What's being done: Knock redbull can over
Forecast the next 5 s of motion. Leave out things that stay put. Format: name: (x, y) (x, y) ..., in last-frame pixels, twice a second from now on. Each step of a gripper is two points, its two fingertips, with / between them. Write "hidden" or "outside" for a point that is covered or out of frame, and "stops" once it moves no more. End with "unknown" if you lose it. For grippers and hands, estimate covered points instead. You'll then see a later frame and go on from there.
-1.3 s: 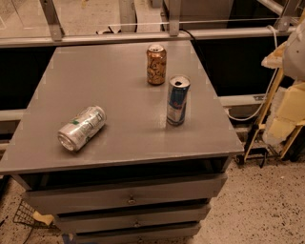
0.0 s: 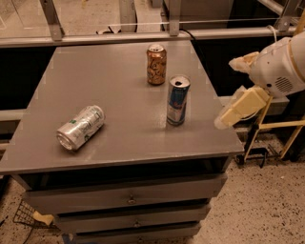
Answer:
blue and silver Red Bull can: (178, 100) (178, 100) (178, 100) (178, 100) (178, 100) (178, 100) (178, 100) (182, 99) (186, 91) (186, 84) (178, 91)
robot gripper: (219, 124)/(231, 63) (212, 123)/(226, 65) (200, 122)/(215, 69) (188, 122)/(203, 72) (179, 123)/(194, 75) (168, 118)/(184, 79) (162, 112)/(174, 85) (171, 104)/(180, 85) (176, 96)/(181, 78) (176, 92)/(175, 73) (170, 102)/(165, 82)

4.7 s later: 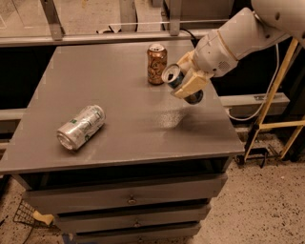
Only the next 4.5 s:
blue and silver Red Bull can: (183, 84) (176, 93) (171, 99) (167, 102) (163, 101) (161, 100) (158, 101) (163, 106) stops
robot gripper: (173, 94)/(171, 75) (169, 105)/(163, 86) (165, 112)/(157, 91) (161, 116)/(152, 95) (158, 115)/(149, 95) (157, 115)/(146, 94) (158, 118)/(142, 93) (170, 118)/(140, 80) (176, 105)/(149, 64) (195, 97)/(170, 55)

